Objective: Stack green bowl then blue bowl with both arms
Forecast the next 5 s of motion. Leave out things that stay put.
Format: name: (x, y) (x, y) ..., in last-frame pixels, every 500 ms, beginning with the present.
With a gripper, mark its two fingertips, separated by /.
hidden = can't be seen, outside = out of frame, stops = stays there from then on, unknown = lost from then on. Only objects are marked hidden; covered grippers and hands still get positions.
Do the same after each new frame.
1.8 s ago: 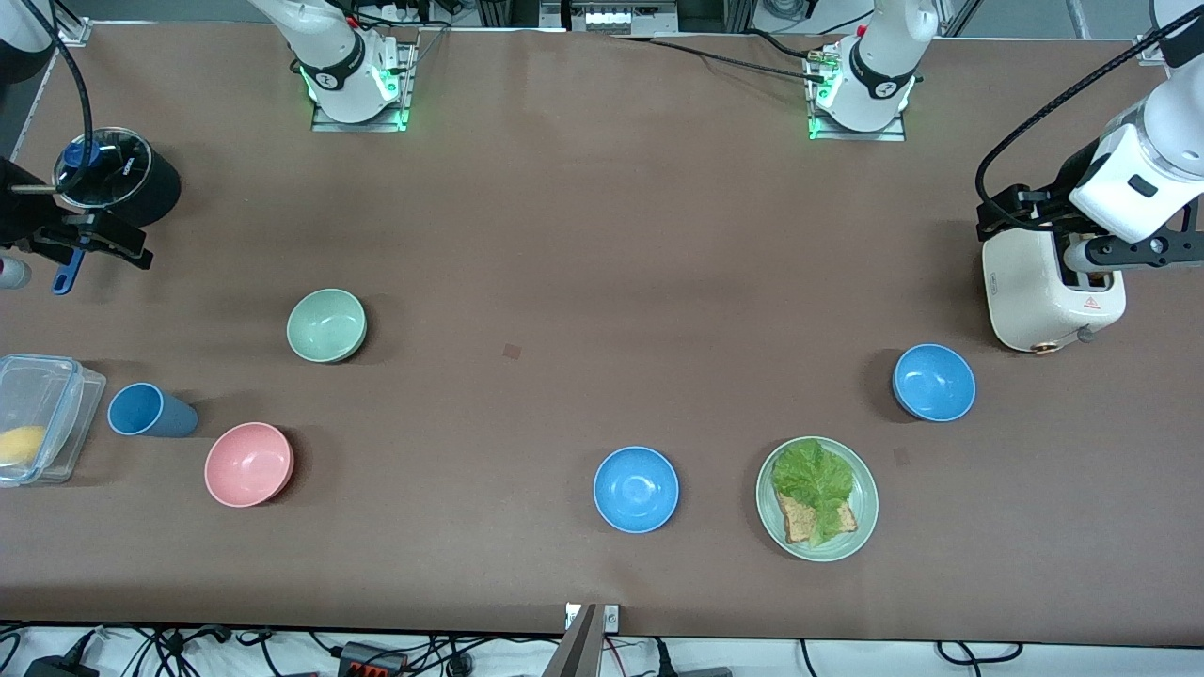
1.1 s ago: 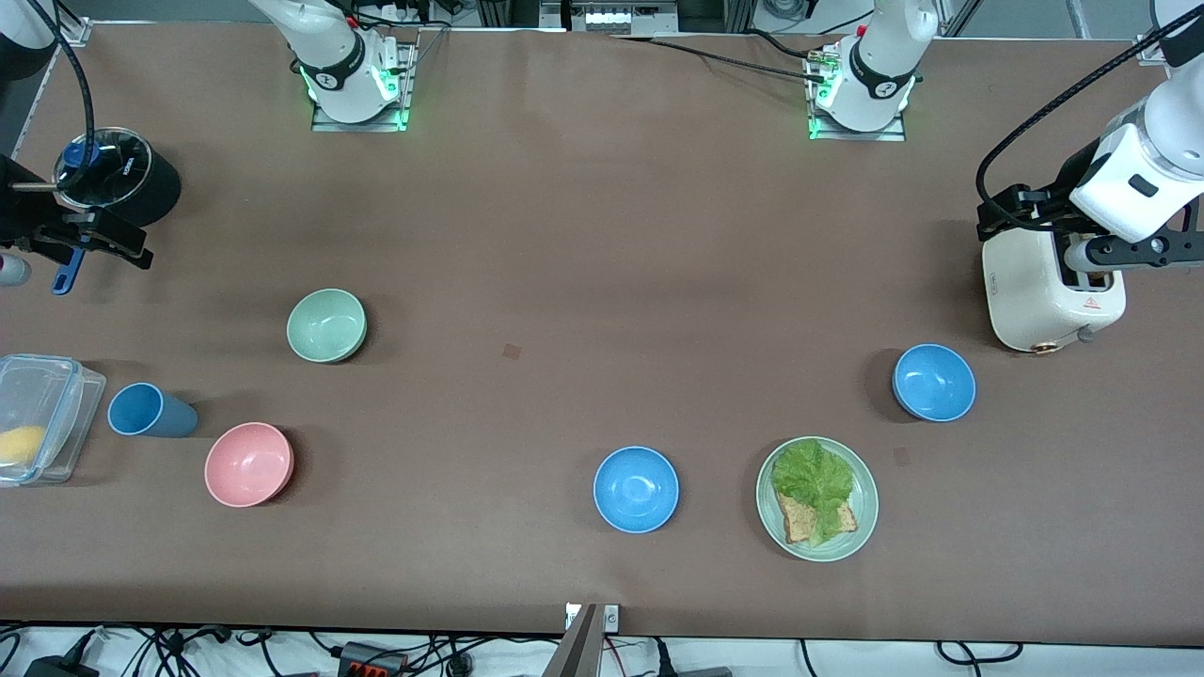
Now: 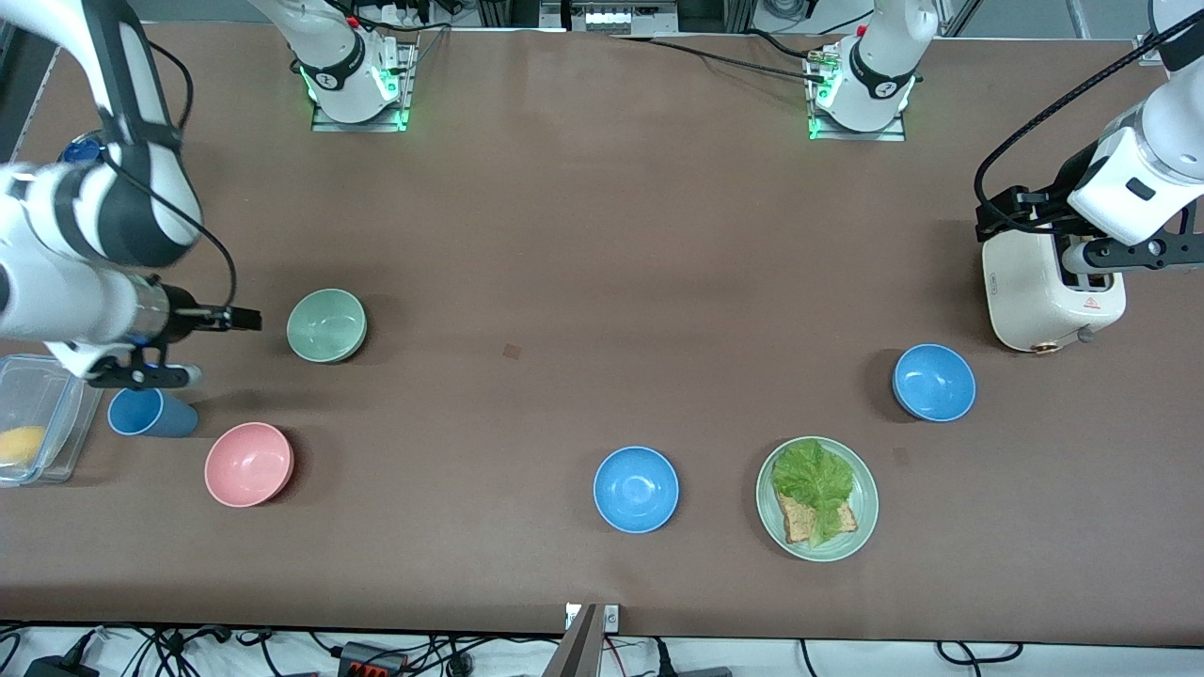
green bowl: (327, 325) (327, 325) (327, 325) (334, 328) (405, 340) (557, 306) (592, 285) stops
robot's left gripper: (980, 235)/(1053, 231) (980, 235)/(1053, 231) (980, 235)/(1053, 231) (980, 235)/(1053, 231) (975, 236)/(1048, 232) (979, 251)/(1049, 246) (970, 302)/(1032, 308) (953, 339)/(1007, 346) (945, 367)/(996, 373) (945, 381)/(990, 388) (950, 385)/(984, 390)
robot's right gripper: (198, 323)/(254, 323) (250, 336)/(299, 336) (272, 332)/(306, 332) (293, 326)/(295, 326) (362, 339)/(365, 339) (521, 308)/(523, 308) (557, 284)/(559, 284) (556, 286)/(561, 285) (534, 303)/(576, 299) (382, 326)/(445, 332) (237, 344)/(300, 361)

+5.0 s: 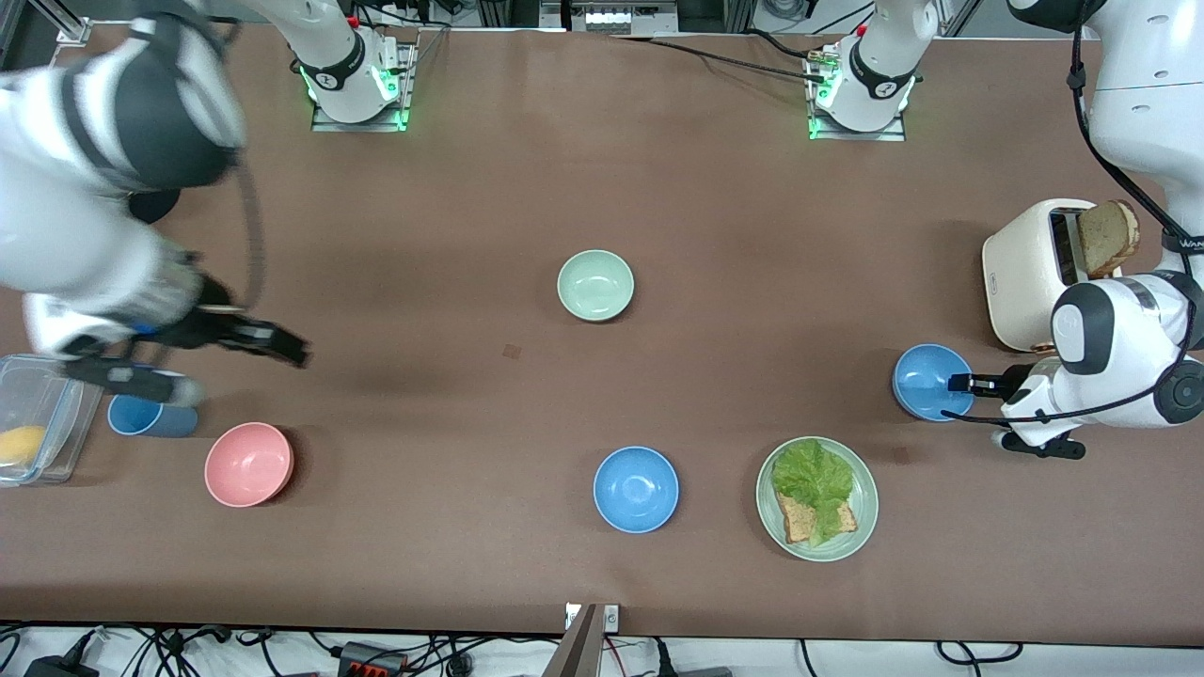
blue bowl: (933, 382) (933, 382) (933, 382) (931, 382) (928, 380) (908, 371) (859, 350) (797, 332) (695, 306) (624, 275) (599, 260)
robot's left gripper: (951, 385)/(984, 390) (956, 387)/(984, 391) (961, 387)/(979, 390) (958, 388)/(971, 390) (962, 388)/(965, 389) (958, 376)/(960, 376) (934, 352)/(936, 352) (834, 325)/(837, 325) (729, 294)/(732, 293) (641, 251)/(643, 250) (628, 238)/(630, 237)
robot's right gripper: (234, 344)/(297, 361) (60, 320)/(129, 328) (42, 291)/(117, 297) (65, 268)/(138, 274) (56, 259)/(131, 265) (64, 250)/(138, 255) stops

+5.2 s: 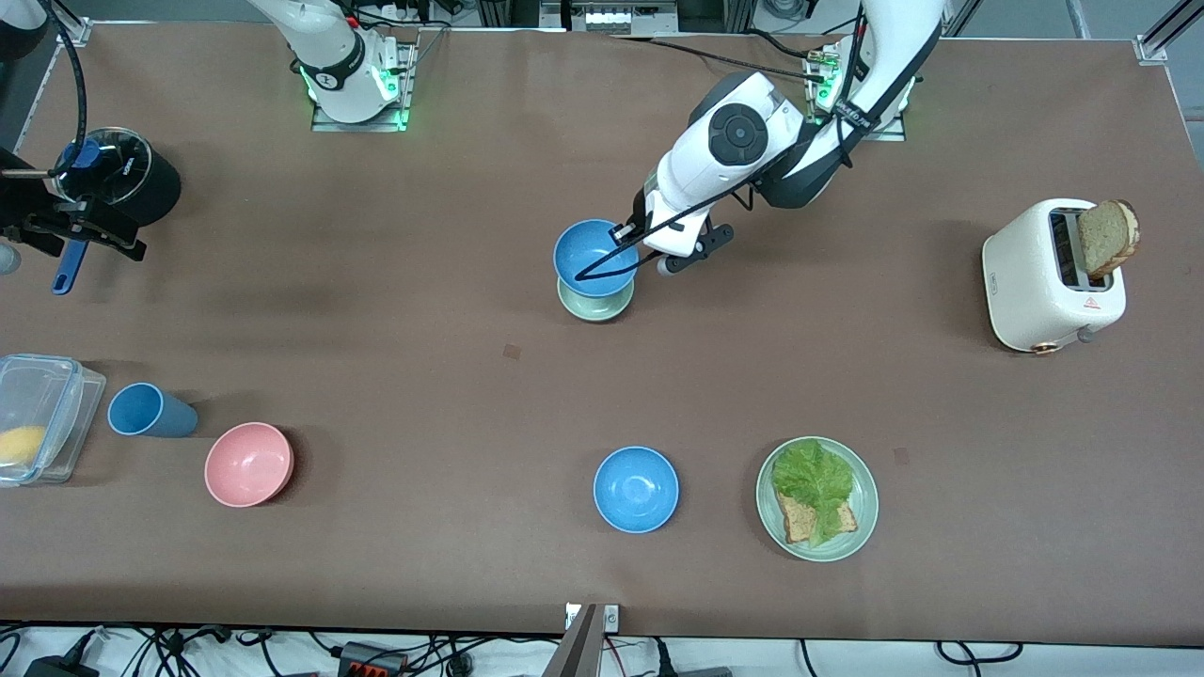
blue bowl: (596, 258) (600, 275) stops
robot's left gripper: (625, 239)/(627, 238) (628, 257)/(630, 256) (628, 262)/(629, 261) (619, 260)/(621, 259) (617, 266)/(626, 260) (624, 279)/(634, 271) (682, 312)/(694, 304) (767, 332)/(787, 325) (860, 347)/(885, 342) (953, 343)/(986, 338) (1020, 296)/(1069, 288)

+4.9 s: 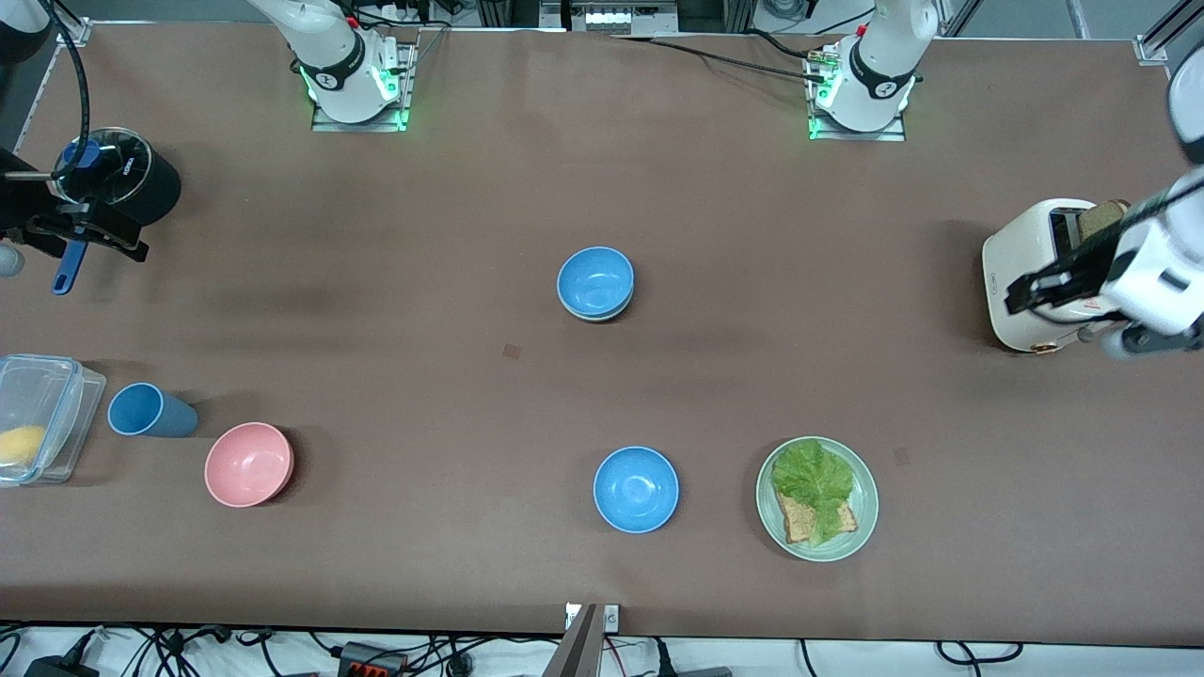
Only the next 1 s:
robot's left gripper: (1009, 307)/(1048, 301) (1010, 290)/(1081, 283) (1016, 275)/(1091, 268)

